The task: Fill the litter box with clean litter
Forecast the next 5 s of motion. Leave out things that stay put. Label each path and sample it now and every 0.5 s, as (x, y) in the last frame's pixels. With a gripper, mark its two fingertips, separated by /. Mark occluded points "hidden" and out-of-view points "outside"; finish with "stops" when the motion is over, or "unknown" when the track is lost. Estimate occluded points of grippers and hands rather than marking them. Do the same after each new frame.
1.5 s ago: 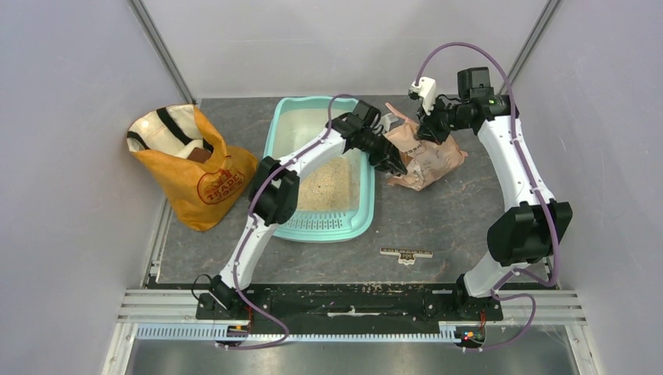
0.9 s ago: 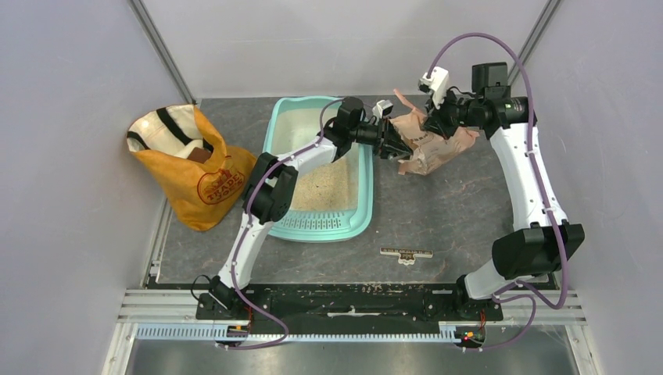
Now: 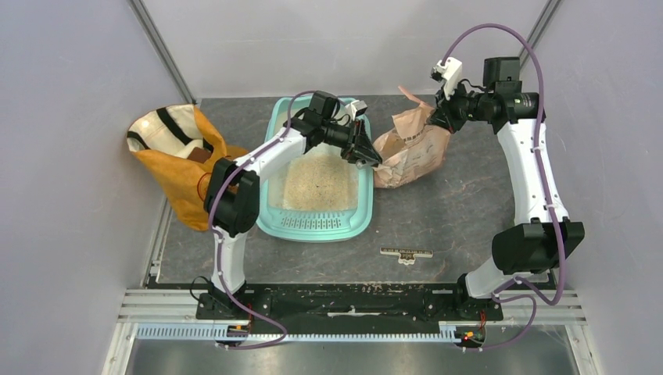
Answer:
pink litter bag: (411, 149) (409, 152) (408, 155) (408, 156) (408, 156) (408, 156) (408, 156) (414, 154) (426, 149) (442, 148) (444, 152)
clear plastic scoop: hidden hidden (375, 157) (361, 153) (344, 147) (315, 158) (302, 162) (305, 155) (324, 136) (381, 105) hidden
robot's left gripper: (378, 164)/(381, 162) (366, 167)/(368, 164) (356, 167)/(357, 164) (346, 171)/(348, 168) (327, 167)/(328, 164) (299, 175)/(302, 172) (292, 178)/(298, 179) (290, 171)/(296, 175) (304, 155)/(309, 158) (373, 127)/(378, 129) (386, 154)/(391, 156)
robot's right gripper: (429, 119)/(429, 119) (428, 123)/(428, 123) (428, 127)/(428, 127) (429, 127)/(429, 127) (430, 125)/(430, 125) (431, 126)/(431, 126) (431, 126)/(431, 126) (436, 125)/(436, 125) (456, 122)/(456, 122) (471, 127)/(471, 127) (474, 133)/(474, 133)

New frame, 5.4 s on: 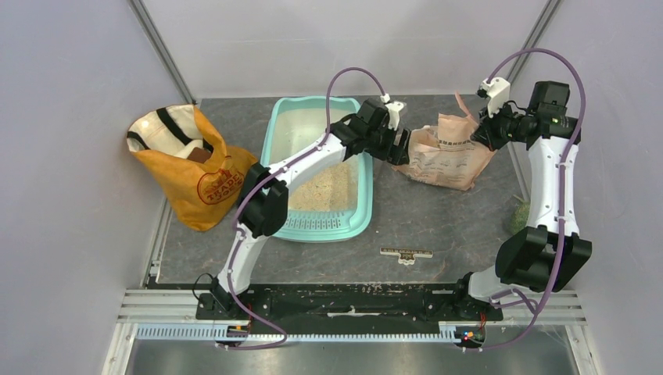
pink litter bag: (444, 154) (445, 157) (442, 162) (441, 165) (443, 167) (445, 167) (440, 169) (434, 176) stops
robot's left gripper: (388, 153)/(407, 161) (394, 128)/(404, 146) (424, 145)/(426, 167) (424, 140)/(430, 161) (434, 153)/(438, 167) (440, 162)/(440, 162) (429, 157)/(429, 157) (427, 161)/(427, 161) (428, 162)/(428, 162) (429, 163)/(429, 163) (420, 148)/(421, 166)
robot's right gripper: (473, 136)/(473, 136) (473, 137)/(473, 137) (471, 140)/(471, 140) (470, 144)/(470, 144) (471, 143)/(471, 143) (479, 156)/(479, 155) (496, 146)/(514, 129) (465, 154)/(480, 137) (460, 174)/(469, 159) (461, 172)/(464, 165) (464, 169)/(464, 169)

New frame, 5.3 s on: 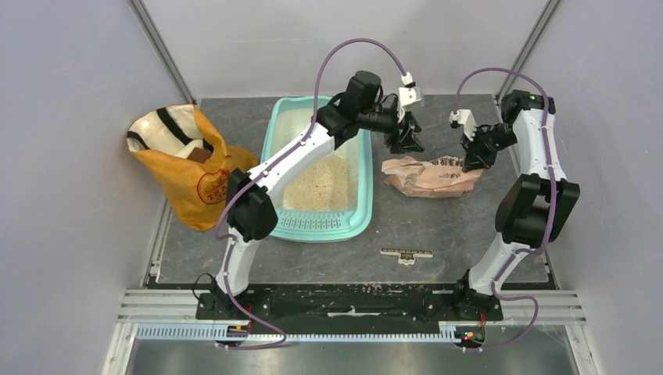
pink litter bag: (432, 177) (434, 178) (438, 180) (443, 182) (443, 183) (445, 184) (448, 183) (451, 182) (453, 183) stops
robot's left gripper: (421, 133)/(424, 150) (407, 169)/(410, 176) (409, 169)/(409, 169) (404, 117)/(410, 137) (416, 176)/(419, 185) (401, 171)/(405, 192) (420, 176)/(421, 189) (427, 165)/(427, 165) (427, 171)/(427, 171) (430, 174)/(430, 174) (431, 171)/(429, 176)
robot's right gripper: (464, 170)/(464, 170) (464, 171)/(464, 171) (469, 170)/(469, 170) (478, 176)/(478, 176) (478, 173)/(478, 173) (479, 174)/(479, 174) (479, 174)/(479, 174) (480, 173)/(480, 173) (475, 185)/(480, 168) (450, 176)/(453, 162) (448, 173)/(448, 173)

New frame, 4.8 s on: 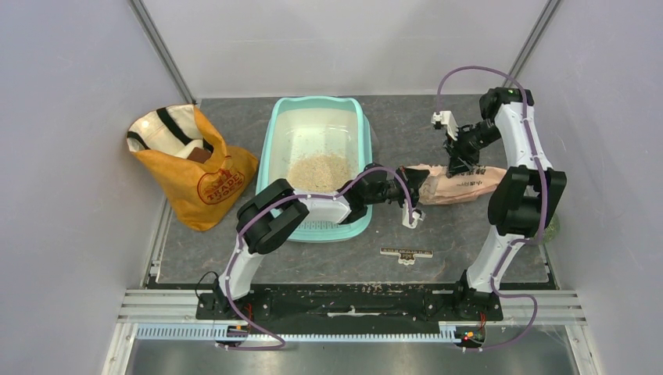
pink litter bag: (458, 184) (455, 186) (450, 187) (449, 190) (448, 192) (448, 195) stops
long bag clip: (406, 255) (406, 255) (406, 255) (406, 255) (406, 255) (406, 255) (406, 255) (406, 255) (406, 254) (408, 253) (425, 220)
robot's left gripper: (430, 174)/(430, 174) (418, 156)/(414, 178) (413, 160)/(416, 172) (416, 176)/(416, 178) (412, 181)/(412, 181) (401, 173)/(404, 194) (389, 199)/(390, 221) (404, 231)/(401, 250) (411, 253)/(408, 264) (412, 249)/(412, 249) (423, 222)/(423, 222)
robot's right gripper: (447, 175)/(448, 169) (448, 177)/(448, 177) (448, 176)/(448, 176) (448, 177)/(448, 177) (448, 183)/(450, 175) (453, 181)/(453, 181) (452, 193)/(456, 175) (452, 202)/(456, 180) (450, 187)/(460, 164) (453, 187)/(464, 163) (454, 173)/(465, 150)

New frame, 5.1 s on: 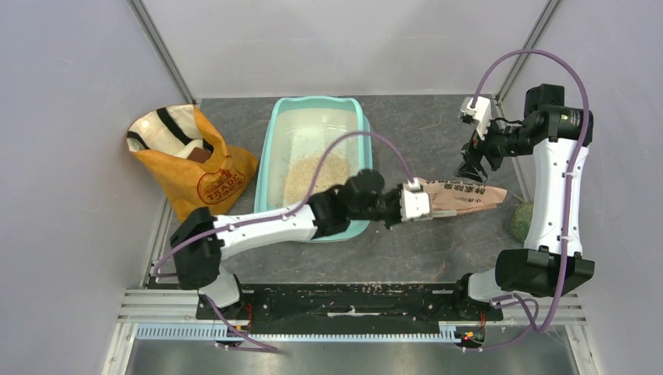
long bag clip: (428, 214) (389, 191) (398, 184) (400, 182) (401, 185) (401, 186) (401, 186) (401, 187) (398, 181) (397, 172) (408, 176)
robot's left gripper: (423, 211)/(423, 211) (388, 186)/(388, 186) (395, 179)/(395, 179) (399, 176)/(399, 176) (390, 163)/(393, 185) (399, 173)/(401, 191) (402, 178)/(403, 190) (402, 181)/(403, 185) (394, 173)/(394, 173) (392, 166)/(392, 166) (408, 175)/(408, 175)
robot's right gripper: (455, 172)/(465, 149) (451, 183)/(458, 157) (427, 189)/(427, 169) (420, 185)/(420, 178) (420, 184)/(420, 183) (421, 184)/(421, 183) (421, 184)/(421, 183) (421, 185)/(421, 184) (441, 186)/(446, 162) (458, 194)/(463, 174) (465, 189)/(467, 179)

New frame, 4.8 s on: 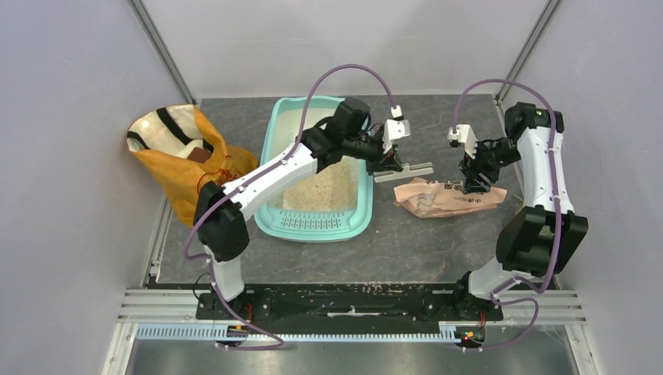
long bag clip: (403, 172) (416, 183) (413, 181) (416, 182) (423, 183) (426, 184) stops
robot's left gripper: (402, 168)/(402, 168) (416, 179)/(416, 179) (414, 177)/(414, 177) (416, 177)/(416, 177) (421, 182)/(421, 182) (426, 182)/(426, 182) (428, 182)/(428, 182) (428, 182)/(428, 182) (427, 181)/(428, 189) (419, 179)/(421, 202) (403, 152)/(410, 177)

